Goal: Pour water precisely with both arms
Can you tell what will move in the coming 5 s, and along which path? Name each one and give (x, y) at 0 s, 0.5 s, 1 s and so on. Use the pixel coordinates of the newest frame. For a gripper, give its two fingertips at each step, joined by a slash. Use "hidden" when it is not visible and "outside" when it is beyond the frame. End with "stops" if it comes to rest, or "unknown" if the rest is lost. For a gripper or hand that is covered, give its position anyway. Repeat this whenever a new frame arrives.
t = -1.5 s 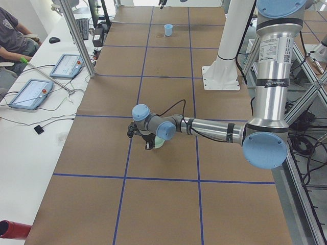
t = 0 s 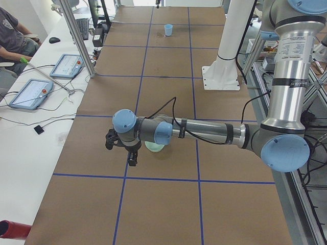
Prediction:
robot's left gripper: (135, 160)/(139, 144) (137, 163)/(138, 146) (140, 165)/(141, 148) (150, 170)/(152, 152) (147, 169)/(149, 151) (154, 173)/(155, 155) (156, 173)/(157, 155) (158, 174)/(159, 156) (160, 171)/(161, 153) (157, 174)/(159, 156) (156, 176)/(158, 158)
robot's right gripper: (158, 8)/(157, 5) (161, 9)/(160, 5) (163, 7)/(163, 4) (166, 8)/(166, 4) (168, 6)/(168, 3) stops

